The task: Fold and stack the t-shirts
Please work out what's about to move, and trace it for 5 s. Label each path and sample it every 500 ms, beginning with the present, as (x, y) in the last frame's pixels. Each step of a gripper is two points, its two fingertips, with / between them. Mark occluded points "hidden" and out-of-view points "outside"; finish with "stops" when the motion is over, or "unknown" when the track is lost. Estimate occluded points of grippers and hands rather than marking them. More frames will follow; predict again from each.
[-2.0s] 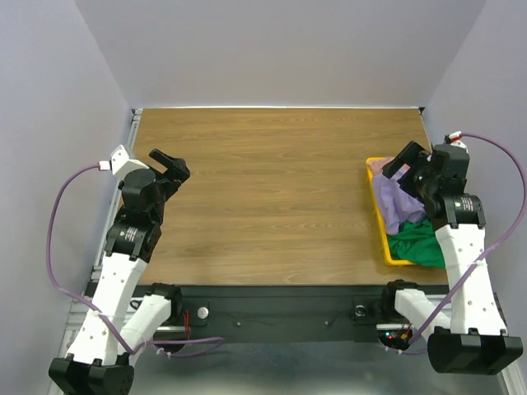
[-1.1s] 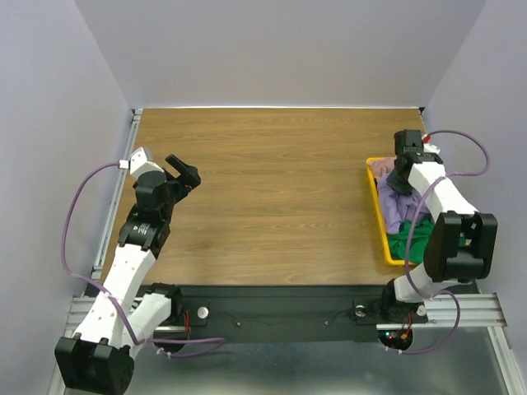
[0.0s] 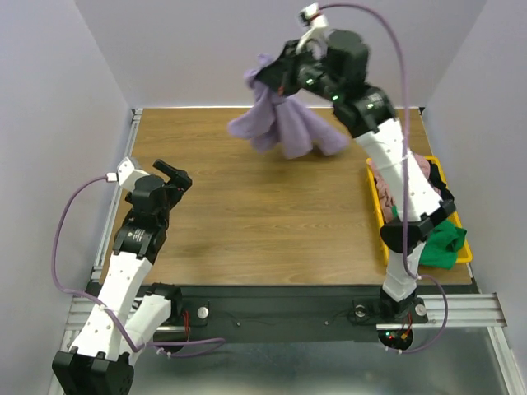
purple t-shirt: (284, 118) (255, 208) (278, 229) (281, 231) (279, 211) (279, 191) (278, 178) (275, 172) (244, 152) (229, 165) (250, 169)
robot's left gripper: (164, 193)/(183, 172) (154, 204)/(170, 179) (174, 220)/(192, 198) (197, 223)/(213, 209) (211, 196)/(211, 196) (206, 196)/(206, 196) (204, 200)/(204, 200) (200, 191)/(200, 191) (147, 107)/(147, 107) (120, 105)/(120, 105) (174, 94)/(192, 80)
robot's right gripper: (256, 74)/(256, 74) (322, 155)/(344, 158) (324, 190)/(351, 195) (316, 213)/(342, 219) (304, 151)/(328, 153) (280, 174)/(307, 170) (262, 258)/(289, 252) (300, 225)/(300, 225) (348, 96)/(348, 96) (350, 63)/(350, 63) (318, 75)/(319, 75)

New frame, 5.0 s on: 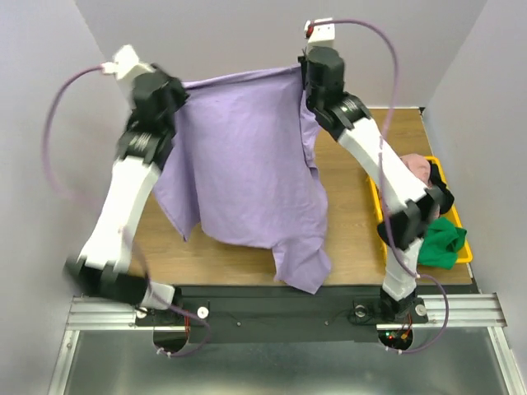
purple t-shirt: (248, 169) (272, 173) (272, 173) (272, 173) (272, 173) (269, 175) (263, 179) (260, 181) (259, 178) (248, 166) (249, 158)
robot's left gripper: (170, 87)/(178, 80) (178, 138)/(200, 124) (162, 177)/(183, 158) (158, 203)/(175, 185) (166, 192)/(174, 183) (166, 193)/(166, 193) (151, 203)/(151, 203) (151, 203)/(151, 203) (151, 201)/(151, 201) (131, 146)/(131, 146) (29, 80)/(29, 80)
robot's right gripper: (319, 64)/(319, 64) (309, 118)/(335, 116) (313, 171)/(338, 176) (308, 198)/(334, 202) (305, 215)/(332, 218) (301, 238)/(330, 237) (308, 276)/(335, 273) (301, 283)/(321, 280) (314, 271)/(314, 271) (323, 158)/(323, 158) (435, 42)/(435, 42)

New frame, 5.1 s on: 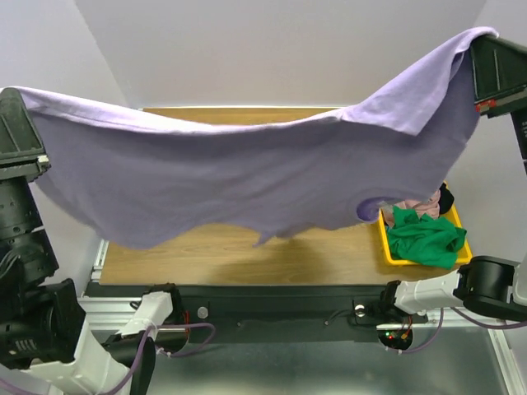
purple t-shirt: (251, 156) (235, 203) (255, 192) stops
robot's left gripper: (19, 76)/(19, 76) (128, 93)/(128, 93) (169, 124)/(169, 124) (171, 126)/(171, 126) (166, 133)/(166, 133) (167, 145)/(167, 145) (156, 149)/(175, 133) (242, 135)/(267, 129) (284, 159)/(306, 157) (293, 162)/(313, 159) (305, 161)/(306, 161)
robot's right gripper: (464, 26)/(464, 26) (343, 38)/(343, 38) (328, 95)/(328, 95) (332, 113)/(332, 113) (336, 145)/(336, 145) (336, 161)/(336, 161) (331, 152)/(331, 152) (328, 139)/(328, 139) (325, 145)/(325, 145) (324, 148)/(324, 148) (325, 150)/(325, 150)

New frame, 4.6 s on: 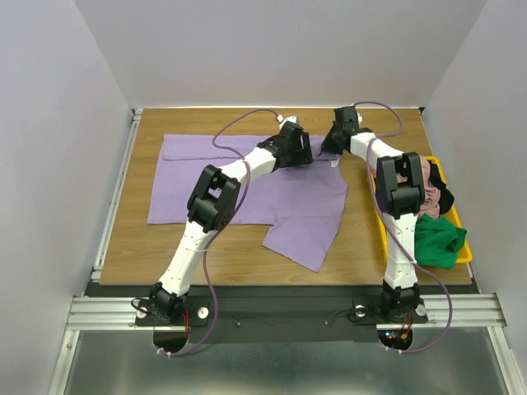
robot's left gripper: (295, 162)/(313, 159) (305, 163)/(305, 163) (305, 164)/(305, 164) (300, 182)/(300, 182) (289, 190)/(302, 189) (258, 169)/(282, 167) (194, 157)/(215, 146) (184, 156)/(203, 143) (159, 187)/(178, 168) (149, 234)/(162, 211) (158, 215)/(160, 212)
robot's right gripper: (324, 148)/(324, 148) (325, 151)/(325, 151) (332, 164)/(332, 164) (332, 186)/(332, 186) (328, 199)/(339, 205) (317, 170)/(339, 179) (311, 155)/(334, 162) (312, 139)/(334, 144) (314, 146)/(339, 151) (322, 192)/(347, 199) (318, 204)/(343, 211)

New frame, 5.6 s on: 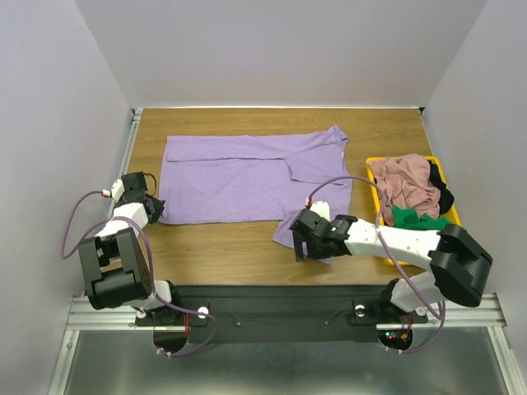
purple t-shirt: (258, 184) (259, 183) (259, 178) (258, 171) (257, 169) (256, 166) (256, 162) (268, 171) (274, 180) stops
robot's left gripper: (160, 212)/(160, 212) (160, 210)/(160, 210) (164, 198)/(164, 198) (166, 173)/(166, 173) (165, 164)/(170, 155) (160, 157)/(176, 137) (182, 175)/(199, 158) (223, 215)/(243, 202) (271, 250)/(295, 245) (199, 228)/(221, 211) (197, 238)/(218, 221)
robot's right gripper: (302, 255)/(329, 251) (318, 249)/(319, 249) (323, 210)/(323, 210) (323, 163)/(323, 163) (324, 144)/(326, 144) (303, 149)/(327, 152) (296, 166)/(319, 171) (288, 134)/(310, 134) (281, 136)/(301, 132) (257, 201)/(282, 196) (249, 239)/(275, 233)

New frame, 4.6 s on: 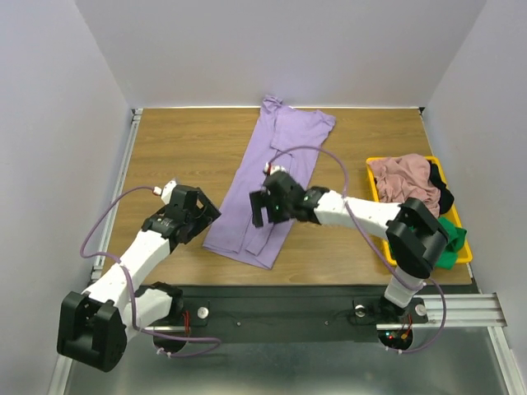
purple t-shirt: (272, 181) (272, 181) (272, 181) (272, 181) (272, 181) (272, 182) (273, 189) (273, 191) (273, 193) (276, 185) (280, 174)
robot's left gripper: (197, 231)/(218, 213) (197, 238)/(218, 221) (197, 238)/(218, 220) (197, 239)/(217, 221) (203, 246)/(217, 233) (213, 242)/(213, 242) (215, 241)/(215, 241) (215, 242)/(215, 242) (215, 242)/(215, 242) (217, 230)/(217, 230) (236, 186)/(236, 186)
robot's right gripper: (256, 218)/(280, 212) (248, 239)/(274, 233) (236, 234)/(262, 227) (237, 251)/(262, 241) (251, 258)/(264, 252) (269, 263)/(270, 263) (273, 278)/(275, 277) (264, 285)/(280, 271) (259, 282)/(271, 270) (269, 257)/(270, 256) (289, 217)/(289, 217)

